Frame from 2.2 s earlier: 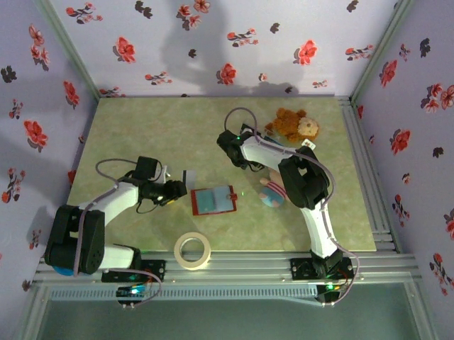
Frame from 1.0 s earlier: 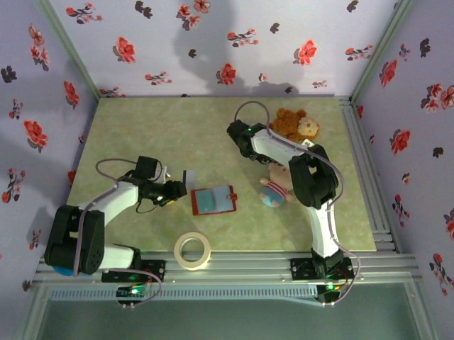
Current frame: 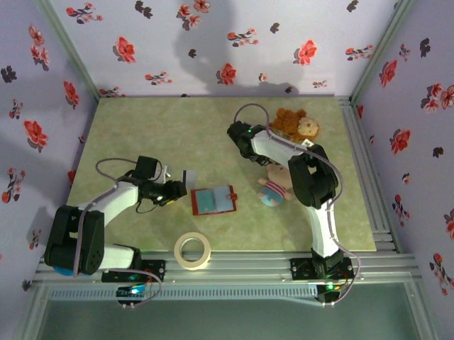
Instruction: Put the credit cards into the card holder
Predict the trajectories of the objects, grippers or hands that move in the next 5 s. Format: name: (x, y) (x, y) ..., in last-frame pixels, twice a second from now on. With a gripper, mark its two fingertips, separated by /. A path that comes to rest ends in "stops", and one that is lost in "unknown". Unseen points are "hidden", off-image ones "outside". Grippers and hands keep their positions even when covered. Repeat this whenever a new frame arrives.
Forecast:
black credit card: hidden (250, 132) (252, 131) (256, 126) (255, 124) (257, 125) hidden hidden (259, 119) (251, 134) (241, 152)
clear acrylic card stand: (266, 140) (267, 140) (267, 139) (270, 136) (270, 132) (270, 132) (271, 132) (273, 130) stops
robot's left gripper: (177, 198)/(186, 193) (177, 196)/(186, 191) (177, 195)/(186, 190) (177, 195)/(186, 190) (177, 195)/(186, 190) (177, 195)/(186, 190) (177, 195)/(186, 190) (177, 195)/(186, 190) (176, 193)/(186, 188) (177, 182)/(186, 177) (182, 179)/(189, 175)
robot's right gripper: (274, 150)/(274, 150) (261, 140)/(277, 130) (250, 132)/(265, 120) (259, 128)/(267, 119) (262, 123)/(266, 119) (264, 124)/(270, 117) (267, 118)/(268, 116) (268, 116)/(268, 116) (268, 119)/(268, 119) (269, 109)/(269, 109) (255, 139)/(255, 139)

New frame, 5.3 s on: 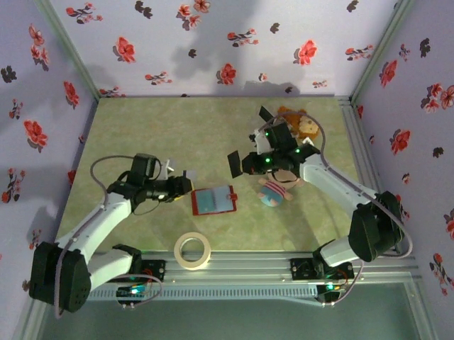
black credit card: (235, 164) (227, 181) (220, 199) (217, 198) (214, 197) (212, 198) (205, 201) (199, 204) stops
robot's left gripper: (187, 192)/(194, 188) (192, 202)/(197, 199) (193, 205)/(196, 202) (192, 205)/(194, 204) (192, 205)/(193, 204) (192, 205)/(193, 204) (192, 205)/(192, 204) (190, 207)/(190, 206) (191, 209)/(191, 208) (187, 203)/(189, 202) (181, 198)/(187, 195)
robot's right gripper: (242, 168)/(242, 168) (230, 191)/(230, 191) (228, 199)/(228, 199) (227, 200)/(227, 200) (223, 198)/(223, 198) (222, 199)/(222, 199) (214, 204)/(214, 204) (205, 209)/(207, 209) (204, 210)/(211, 211) (243, 153)/(254, 154) (290, 129)/(302, 134)

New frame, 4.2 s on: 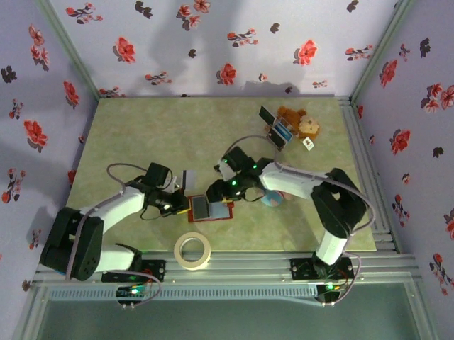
blue credit card: (282, 131) (282, 131) (282, 130) (283, 130) (284, 130) (277, 132) (257, 141) (238, 149) (218, 158) stops
clear acrylic card stand: (276, 129) (276, 129) (275, 128) (276, 128) (277, 128) (272, 129) (253, 136) (235, 144) (216, 152) stops
robot's left gripper: (189, 208)/(190, 208) (184, 199)/(189, 196) (181, 198)/(187, 195) (179, 198)/(186, 195) (167, 191)/(176, 187) (167, 191)/(176, 188) (170, 192)/(179, 188) (180, 179)/(189, 175) (200, 163)/(211, 159) (214, 160)/(229, 157) (219, 162)/(233, 159)
robot's right gripper: (210, 200)/(220, 200) (284, 131)/(297, 135) (289, 127)/(299, 130) (285, 127)/(295, 128) (288, 122)/(299, 123) (284, 130)/(286, 130) (256, 141)/(257, 141) (225, 157)/(228, 158) (233, 149)/(244, 152) (260, 158)/(272, 163) (261, 164)/(274, 168)

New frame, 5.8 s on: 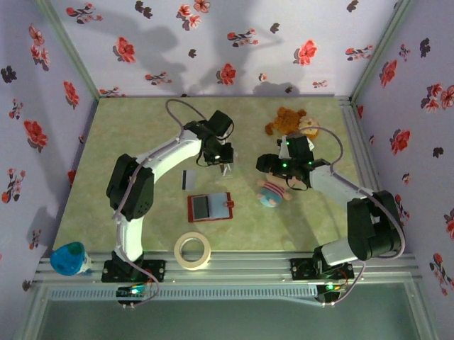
pig plush in striped shirt: (277, 185) (276, 184) (270, 179) (270, 180) (270, 180) (272, 181) (278, 184) stops
robot's left gripper: (226, 162)/(230, 161) (223, 163)/(231, 162) (227, 163)/(233, 162) (230, 161)/(232, 161) (230, 159)/(231, 159) (225, 160)/(226, 159) (222, 160)/(230, 159) (227, 159)/(238, 157) (230, 159)/(241, 156) (234, 158)/(239, 156) (235, 157)/(236, 157)
robot's right gripper: (259, 165)/(270, 168) (256, 165)/(268, 169) (246, 155)/(254, 160) (243, 155)/(251, 160) (242, 156)/(251, 161) (244, 160)/(256, 163) (245, 161)/(259, 163) (249, 156)/(263, 159) stops

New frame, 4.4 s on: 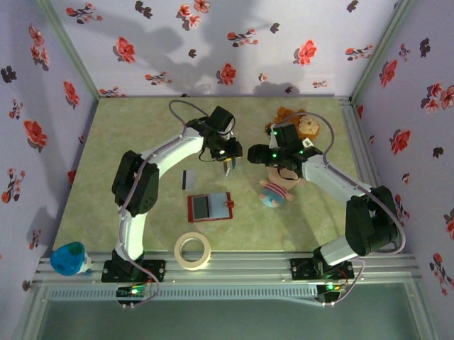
robot's right gripper: (251, 155)/(265, 158) (251, 156)/(265, 158) (250, 156)/(264, 159) (243, 163)/(256, 166) (238, 160)/(250, 162) (239, 165)/(250, 166) (235, 163)/(246, 164) stops

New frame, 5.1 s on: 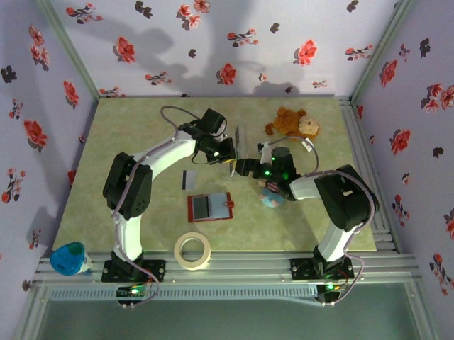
blue credit card: (236, 157) (236, 157) (236, 157) (236, 157) (237, 157) (238, 157) (238, 157) (238, 157) (242, 156) (236, 155) (225, 152)
robot's left gripper: (234, 159)/(234, 159) (235, 159)/(235, 159) (236, 160)/(236, 160) (236, 160)/(236, 160) (236, 161)/(237, 161) (237, 161)/(238, 160) (237, 160)/(238, 160) (237, 160)/(238, 160) (240, 159)/(241, 159) (236, 156)/(236, 156) (209, 166)/(210, 166)
robot's right gripper: (235, 164)/(246, 164) (235, 163)/(247, 163) (236, 164)/(248, 164) (236, 165)/(247, 164) (236, 165)/(246, 165) (241, 163)/(251, 163) (239, 163)/(249, 165) (239, 163)/(249, 165) (244, 162)/(257, 162) (253, 157)/(270, 157) (259, 159)/(276, 159)

